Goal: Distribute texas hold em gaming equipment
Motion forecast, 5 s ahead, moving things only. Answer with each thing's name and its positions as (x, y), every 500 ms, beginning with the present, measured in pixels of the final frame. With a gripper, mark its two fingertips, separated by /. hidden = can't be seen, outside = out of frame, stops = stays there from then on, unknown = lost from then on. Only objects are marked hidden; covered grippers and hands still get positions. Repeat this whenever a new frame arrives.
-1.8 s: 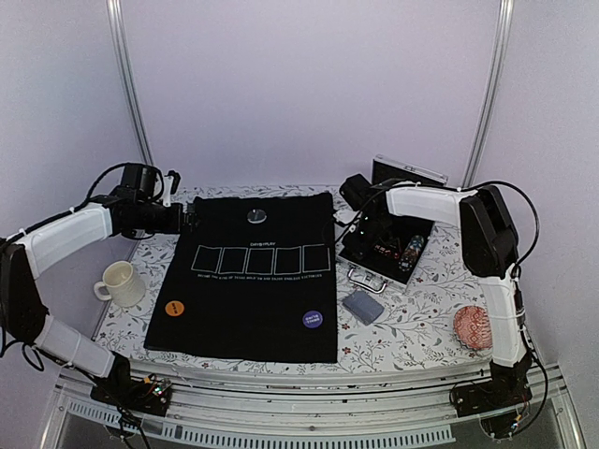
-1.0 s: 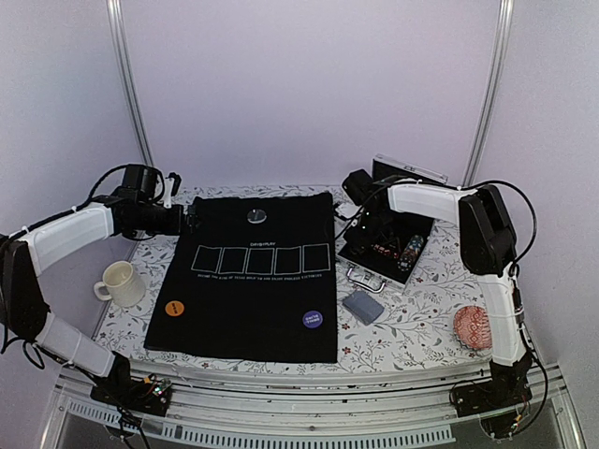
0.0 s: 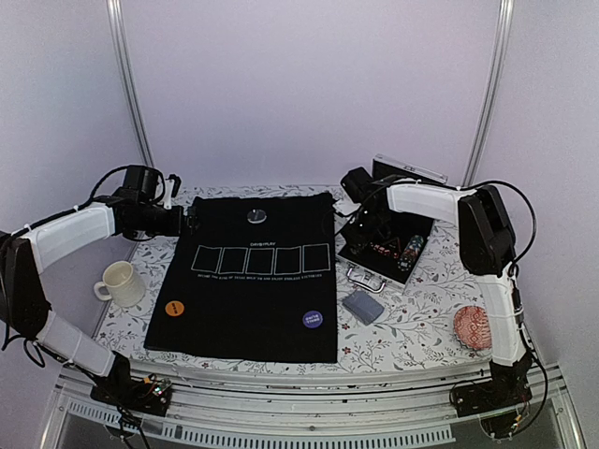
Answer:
red and black chip stack: (357, 247) hidden hidden hidden hidden hidden (350, 203) (320, 234) (314, 243) (314, 243) hidden
left gripper: (197, 227)/(197, 216) (197, 227)/(197, 216) (197, 227)/(197, 216) (197, 227)/(197, 216) (197, 227)/(197, 216) (199, 227)/(199, 216) (216, 232)/(218, 219) (295, 262)/(309, 238) (311, 258)/(321, 238) (314, 254)/(320, 239) (312, 255)/(318, 243)
right gripper: (350, 245)/(363, 251) (349, 248)/(362, 253) (349, 248)/(362, 253) (350, 248)/(362, 253) (351, 250)/(362, 254) (351, 231)/(362, 235) (345, 205)/(354, 208) (315, 231)/(319, 241) (310, 239)/(314, 250) stops

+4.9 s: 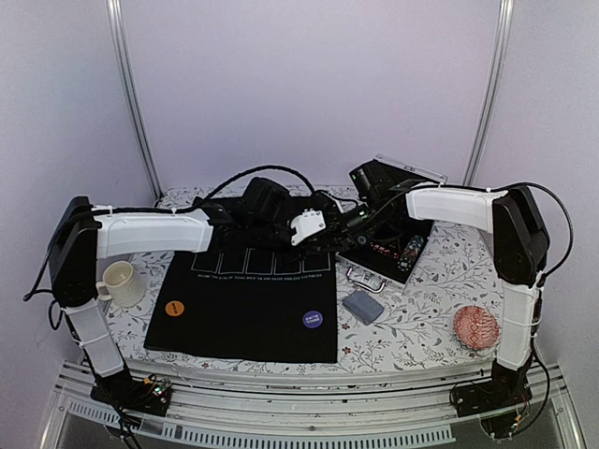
red and black chip stack: hidden (299, 258) (278, 309) (285, 317) (288, 322) stops
left gripper: (314, 253)/(319, 241) (297, 269)/(306, 258) (272, 320)/(284, 309) (279, 328)/(290, 316) (283, 332)/(295, 320) (285, 328)/(307, 302) (276, 300)/(298, 265) (244, 259)/(256, 237) (234, 244)/(242, 227) stops
right gripper: (309, 240)/(313, 251) (308, 235)/(313, 253) (320, 237)/(327, 253) (327, 235)/(334, 252) (330, 234)/(337, 252) (333, 232)/(339, 249) (352, 236)/(360, 249) (386, 251)/(399, 258) (396, 257)/(411, 262) stops

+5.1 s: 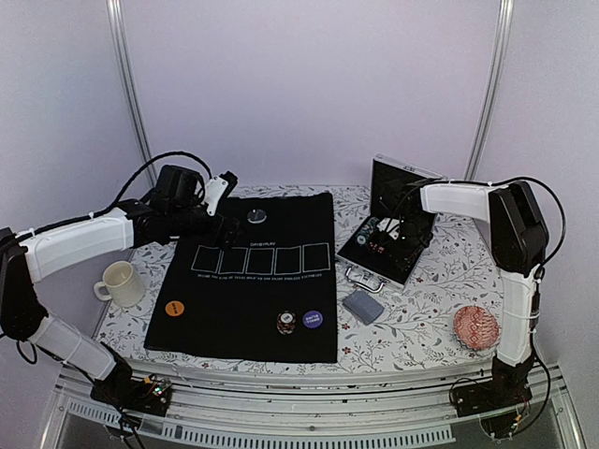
black and white chip stack: hidden hidden hidden hidden hidden hidden hidden hidden (403, 211) (353, 228) (299, 246)
left gripper: (234, 244)/(242, 226) (234, 244)/(242, 226) (234, 244)/(243, 226) (235, 244)/(243, 226) (235, 244)/(243, 226) (235, 244)/(243, 226) (235, 244)/(243, 226) (235, 244)/(243, 226) (228, 250)/(249, 231) (239, 267)/(258, 250) (251, 284)/(268, 271)
right gripper: (396, 259)/(411, 264) (396, 260)/(411, 265) (396, 261)/(411, 266) (397, 262)/(411, 267) (397, 261)/(411, 266) (397, 261)/(411, 266) (397, 261)/(410, 266) (399, 251)/(412, 255) (397, 215)/(408, 219) (347, 227)/(355, 234) (293, 243)/(299, 252)

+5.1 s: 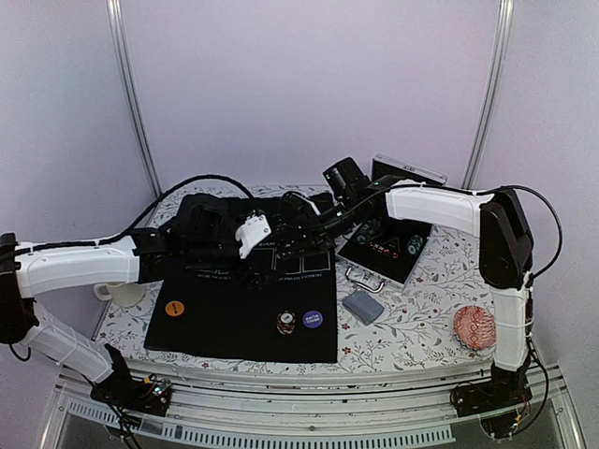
black and white chip stack: (284, 251) (277, 266) (271, 282) (270, 285) hidden hidden (275, 291) stops
left gripper: (255, 289)/(271, 277) (244, 292)/(260, 280) (234, 295)/(249, 284) (248, 296)/(262, 283) (263, 296)/(276, 282) (270, 296)/(283, 282) (270, 297)/(284, 283) (268, 298)/(282, 285) stops
right gripper: (278, 247)/(283, 257) (272, 263)/(278, 273) (267, 279)/(273, 288) (266, 283)/(271, 292) (267, 282)/(272, 291) (268, 282)/(273, 291) (274, 277)/(280, 289) (287, 260)/(297, 277) (299, 245)/(311, 265) (305, 242)/(316, 261) (306, 242)/(316, 261)

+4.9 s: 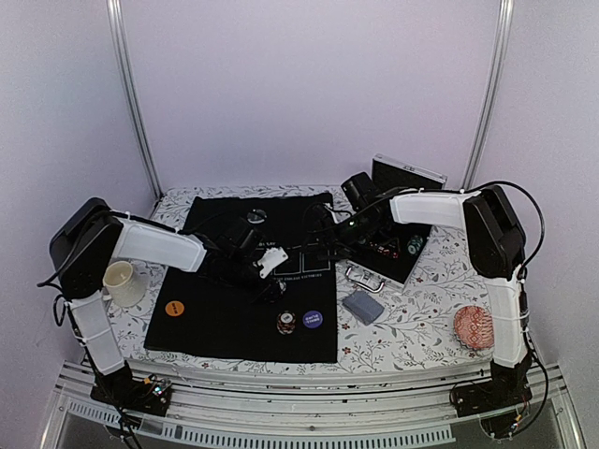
black poker mat: (252, 277) (252, 277) (252, 277) (252, 277) (252, 277) (249, 277) (244, 277) (241, 277) stops
orange blind button: (174, 308) (174, 308) (174, 308) (174, 308) (174, 308) (171, 305) (166, 301) (162, 297) (158, 294) (158, 294) hidden
purple blind button: (313, 319) (313, 319) (313, 319) (313, 319) (313, 319) (307, 319) (298, 321) (289, 322) (281, 324) stops
red and black chip stack: (285, 323) (285, 323) (285, 323) (285, 323) (285, 323) (280, 323) (271, 323) (263, 323) (255, 323) stops
black and white chip stack: (275, 291) (268, 295) (246, 309) (245, 310) (241, 312) (229, 318) (218, 322) (210, 323) (202, 325) stops
white-faced poker chips: (279, 287) (279, 287) (279, 287) (279, 287) (279, 287) (275, 287) (269, 286) (264, 286) (259, 286) stops
left gripper: (269, 301)/(282, 289) (268, 302)/(281, 290) (265, 304)/(280, 291) (264, 304)/(280, 291) (253, 308)/(269, 295) (236, 311)/(248, 301) (218, 310)/(229, 303) (201, 308)/(214, 304) (184, 306)/(199, 304) (174, 302)/(192, 301) (175, 289)/(192, 282)
right gripper: (306, 242)/(316, 261) (306, 242)/(316, 261) (306, 242)/(316, 261) (305, 246)/(313, 262) (306, 249)/(313, 262) (307, 252)/(313, 264) (308, 260)/(313, 271) (307, 270)/(312, 280) (307, 280)/(312, 288) (313, 276)/(317, 286) (314, 268)/(317, 280)

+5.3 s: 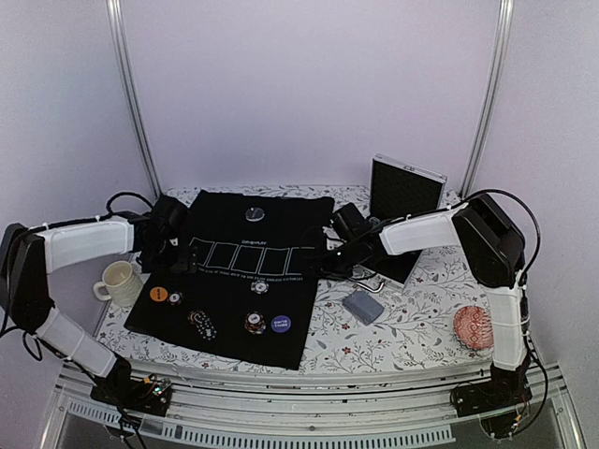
black poker mat: (238, 277) (238, 277) (249, 277) stops
orange blind button: (158, 294) (158, 294) (171, 305) (180, 313) (181, 313) (181, 313) (181, 313) (181, 313) (175, 308) (175, 308) hidden
purple blind button: (281, 324) (281, 324) (302, 321) (316, 318) (316, 318) (316, 318) (316, 318) (316, 318) (308, 319) stops
red and black chip stack: (255, 323) (255, 323) (277, 322) (292, 322) (293, 322) (293, 322) (293, 322) (293, 322) (283, 322) stops
black and white chip stack: (202, 325) (202, 325) (224, 331) (239, 335) (240, 336) (243, 338) (243, 337) (239, 331) (219, 325) (206, 317) (193, 320)
white-faced poker chips: (259, 286) (259, 286) (274, 286) (284, 286) (285, 286) (285, 286) (285, 286) (285, 286) (279, 286) stops
small dark chip stack: (175, 298) (175, 298) (189, 307) (199, 314) (199, 314) (199, 314) (199, 314) (199, 314) hidden hidden (195, 309)
left gripper: (183, 274)/(196, 259) (169, 255)/(176, 245) (172, 274)/(179, 266) (185, 267)/(189, 252) (227, 324)/(247, 309) (236, 344)/(256, 329) (239, 344)/(256, 328) (232, 338)/(248, 326) (213, 328)/(229, 319) (200, 320)/(213, 312) (185, 322)/(197, 313)
right gripper: (305, 265)/(309, 276) (312, 267)/(315, 275) (326, 260)/(329, 267) (332, 250)/(335, 259) (319, 246)/(329, 260) (309, 247)/(320, 261) (308, 247)/(318, 261) (308, 251)/(318, 265) (308, 255)/(318, 269) stops

